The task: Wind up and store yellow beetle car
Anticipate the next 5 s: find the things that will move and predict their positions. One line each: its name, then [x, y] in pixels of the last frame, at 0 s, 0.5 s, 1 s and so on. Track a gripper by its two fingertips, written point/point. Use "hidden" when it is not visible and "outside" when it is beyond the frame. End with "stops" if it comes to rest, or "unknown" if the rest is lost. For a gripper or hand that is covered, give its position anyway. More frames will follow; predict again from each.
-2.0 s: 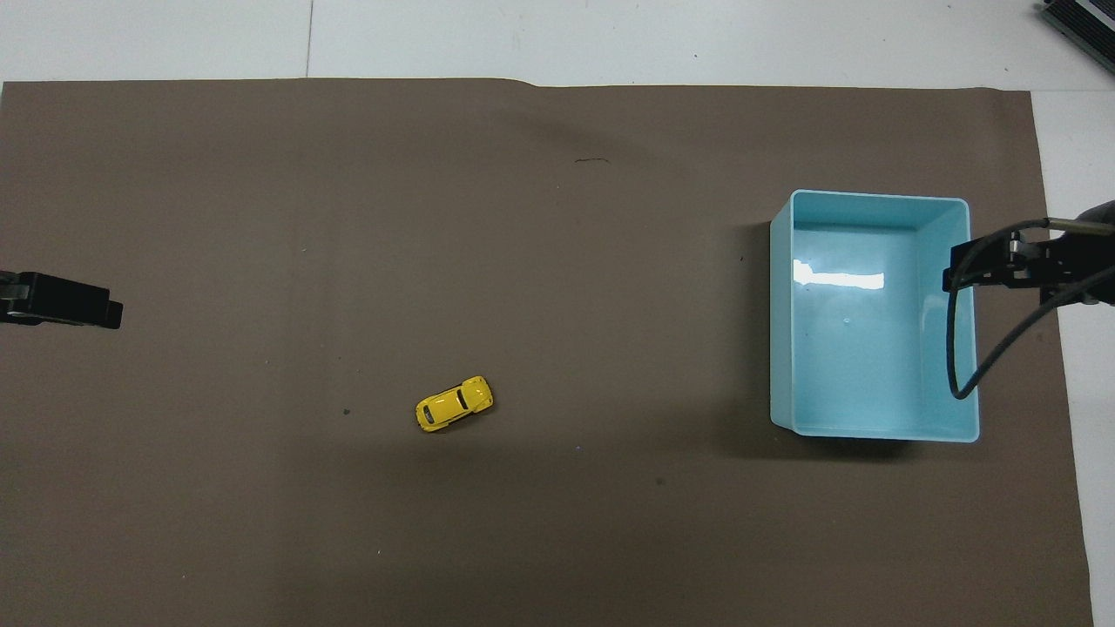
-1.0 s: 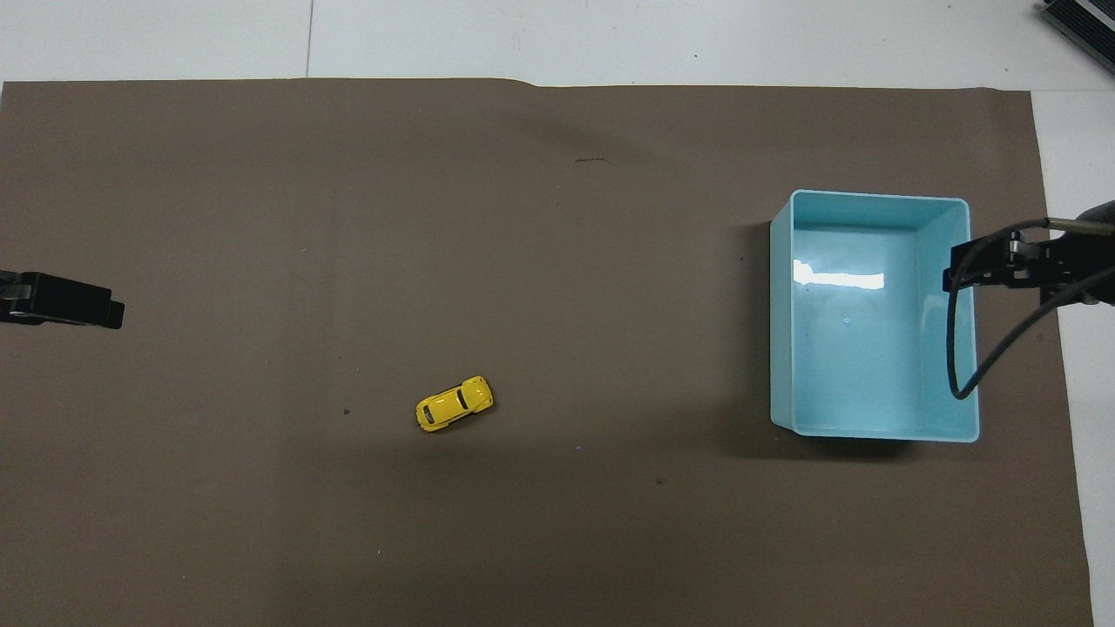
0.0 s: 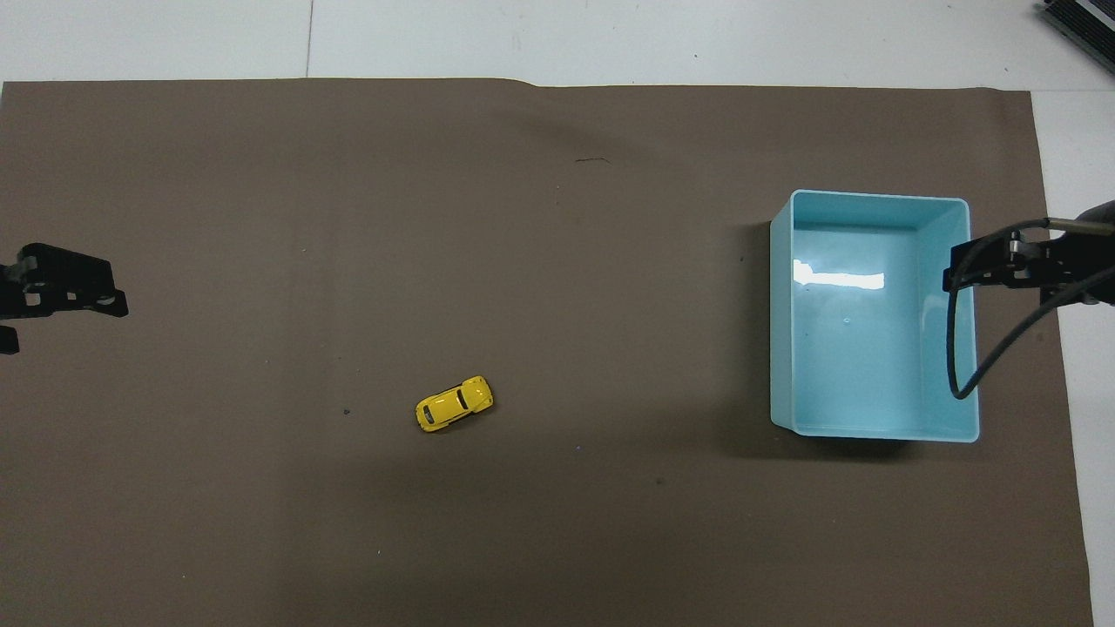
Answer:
yellow beetle toy car: [455, 404] [455, 404] [455, 404] [455, 404] [455, 404] [455, 404] [455, 404] [455, 404] [454, 403] [452, 399] [431, 406]
robot's left gripper: [113, 304]/[9, 339] [106, 288]/[21, 362] [113, 288]/[63, 385] [186, 297]/[171, 391] [231, 290]/[250, 371] [292, 309]/[323, 378] [392, 342]/[421, 403] [438, 365]/[464, 421] [445, 377]/[462, 417] [448, 384]/[459, 410] [427, 391]/[437, 417]

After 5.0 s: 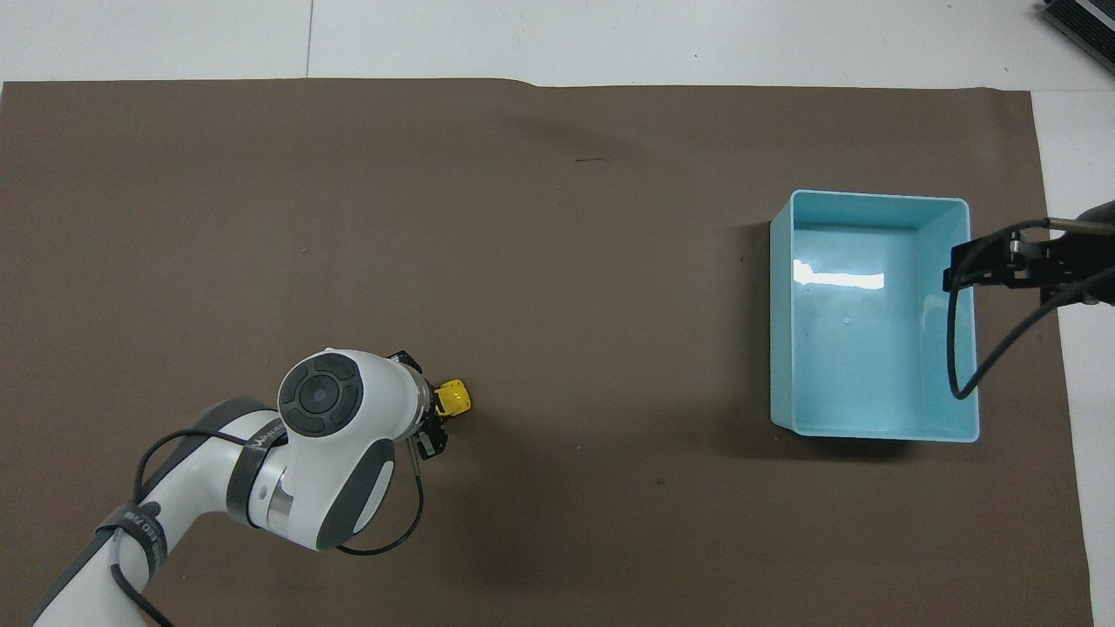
yellow beetle toy car: [432, 406] [399, 411] [382, 413] [407, 404] [551, 358] [730, 294] stops
robot's left gripper: [427, 390]/[438, 417] [392, 394]/[402, 420] [376, 396]/[386, 423] [339, 334]/[363, 394] [327, 323]/[352, 383] [304, 289]/[334, 351] [279, 248]/[309, 317] [256, 213]/[270, 294] [242, 189]/[235, 277] [213, 165]/[172, 247] [193, 180]/[117, 228]
robot's right gripper: [1041, 295]/[950, 281] [1041, 295]/[950, 281] [1041, 295]/[950, 281] [1041, 295]/[950, 281] [1042, 295]/[951, 281] [1044, 295]/[953, 281] [1043, 306]/[952, 291] [1012, 309]/[923, 293] [923, 327]/[848, 289] [873, 328]/[812, 279] [814, 319]/[775, 258]

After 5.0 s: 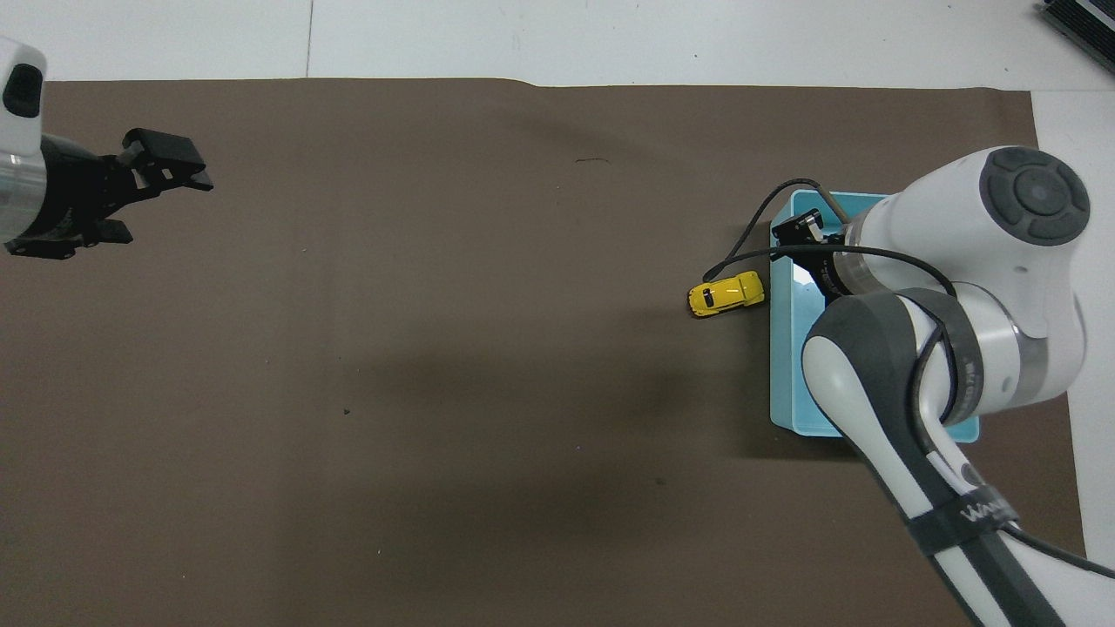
yellow beetle toy car: [727, 294] [727, 294] [727, 294] [727, 294] [728, 294] [700, 301] [708, 296] [740, 291] [802, 287] [863, 295] [895, 310]
robot's left gripper: [196, 180]/[120, 228] [164, 240]/[73, 252] [147, 297]/[49, 299] [120, 329]/[17, 332] [117, 329]/[14, 332] [122, 335]/[19, 337] [121, 332]/[18, 330] [122, 332]/[19, 330] [122, 328]/[18, 326] stops
robot's right gripper: [816, 320]/[777, 258] [755, 320]/[730, 259] [718, 322]/[698, 265] [730, 319]/[711, 262] [729, 311]/[718, 280] [701, 313]/[690, 286] [711, 308]/[699, 280] [745, 306]/[727, 277] [814, 297]/[784, 277] [884, 298]/[848, 290] [909, 311]/[875, 310]

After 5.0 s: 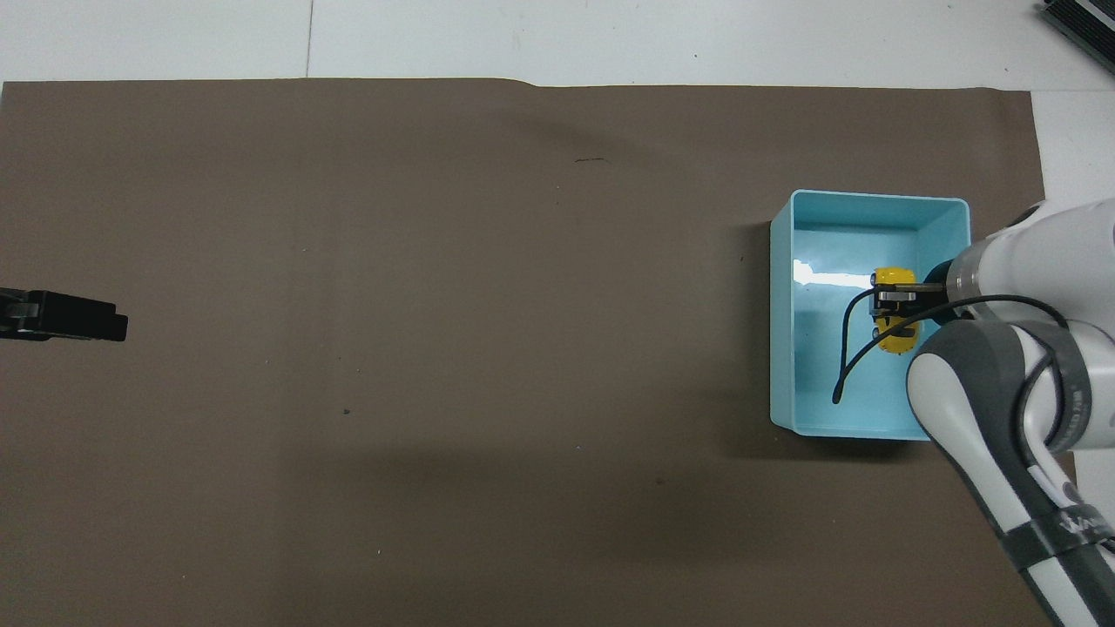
yellow beetle toy car: [895, 310] [873, 324] [859, 334] [848, 347] stops
robot's right gripper: [910, 311]/[876, 309] [886, 325]/[854, 324] [872, 335]/[842, 334] [866, 346]/[826, 344] [892, 340]/[829, 337] [937, 311]/[866, 307] [991, 300]/[910, 295] [1059, 304]/[966, 296] [1071, 308]/[976, 299] stops

